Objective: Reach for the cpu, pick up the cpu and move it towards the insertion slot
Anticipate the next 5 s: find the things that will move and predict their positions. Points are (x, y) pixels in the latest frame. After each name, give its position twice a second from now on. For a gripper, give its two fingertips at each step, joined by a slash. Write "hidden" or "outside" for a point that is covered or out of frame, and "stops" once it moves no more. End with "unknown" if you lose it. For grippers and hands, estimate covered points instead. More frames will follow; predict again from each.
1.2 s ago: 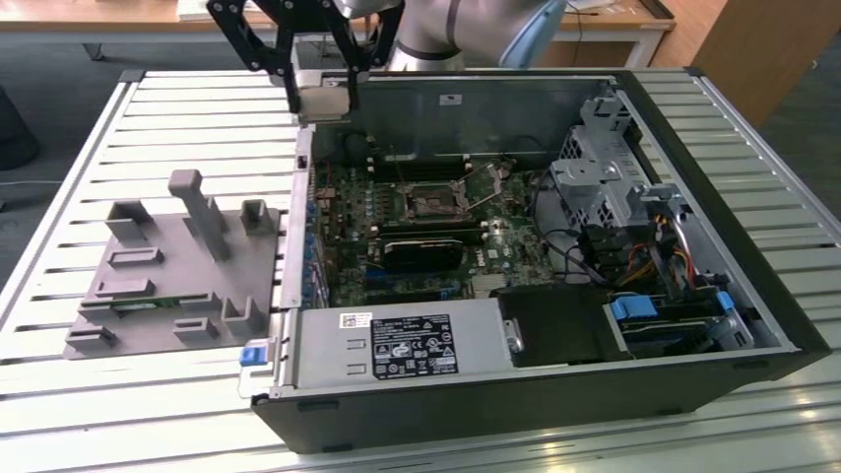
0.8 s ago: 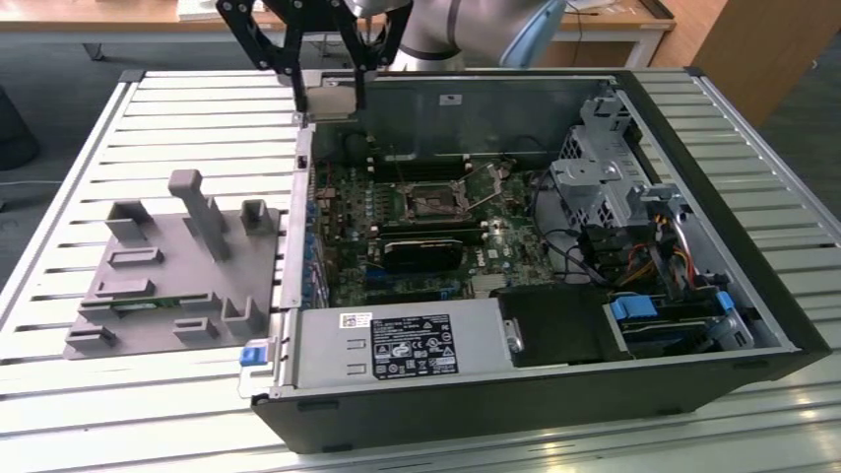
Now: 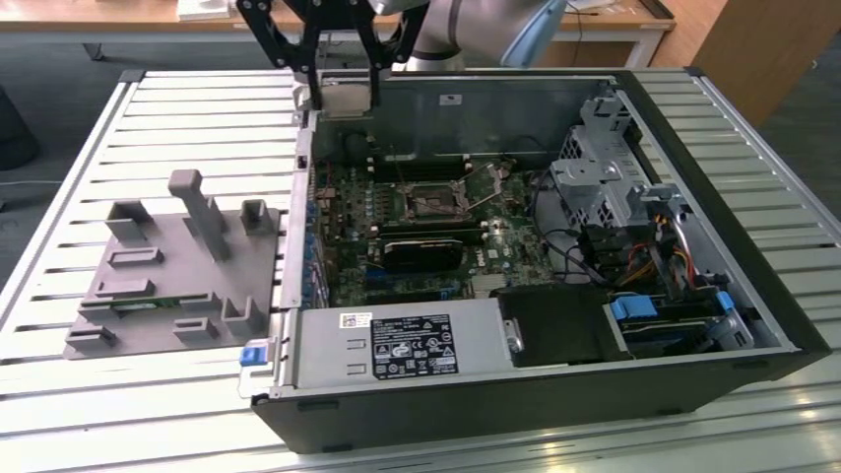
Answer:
silver CPU chip: (346, 100) (354, 98) (363, 95) (372, 93) (381, 91) (385, 87) (387, 82) (388, 76) (398, 72) (410, 68) (423, 64)
black robot gripper: (318, 108)/(376, 105) (327, 106)/(384, 103) (336, 103)/(392, 101) (344, 101)/(400, 99) (353, 99)/(408, 96) (357, 95)/(413, 92) (360, 89)/(414, 87) (361, 83)/(415, 80) (372, 78)/(425, 76) (384, 75)/(436, 73) (398, 72)/(449, 71)

